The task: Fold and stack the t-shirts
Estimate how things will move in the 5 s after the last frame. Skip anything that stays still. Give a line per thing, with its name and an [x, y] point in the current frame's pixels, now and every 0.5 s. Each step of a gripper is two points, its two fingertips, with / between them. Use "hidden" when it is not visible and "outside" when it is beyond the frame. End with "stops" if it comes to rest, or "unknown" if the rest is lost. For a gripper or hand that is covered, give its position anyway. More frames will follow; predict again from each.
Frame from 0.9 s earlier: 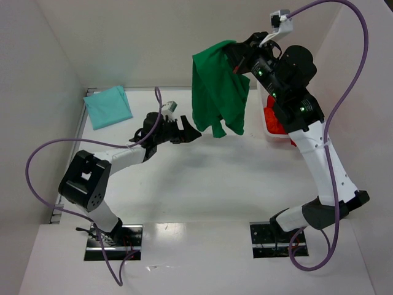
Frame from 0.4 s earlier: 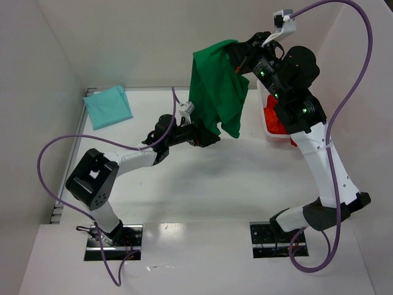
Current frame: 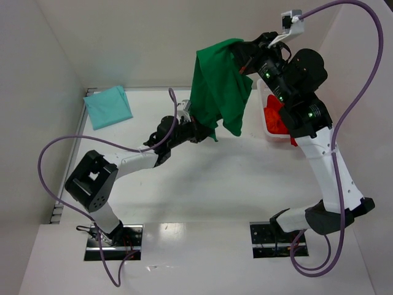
green t-shirt: [220, 87] [201, 94] [195, 103] [182, 116] [180, 132] [184, 149] [183, 150] [179, 145] [176, 143] stops
robot's left gripper: [212, 130]/[212, 130] [162, 92]/[162, 92] [125, 88]/[125, 88] [125, 83]/[125, 83] [135, 86]/[135, 86] [155, 117]/[155, 117] [160, 111]/[160, 111] [140, 101]/[140, 101] [137, 102]/[137, 102] stops
robot's right gripper: [230, 42]/[230, 42] [244, 53]/[244, 53] [250, 67]/[250, 67] [244, 101]/[244, 101] [238, 128]/[241, 129] [239, 137]/[244, 139] [217, 126]/[236, 129] [192, 152]/[210, 151] [175, 171]/[194, 166] [171, 169]/[189, 163] [169, 178]/[184, 171]

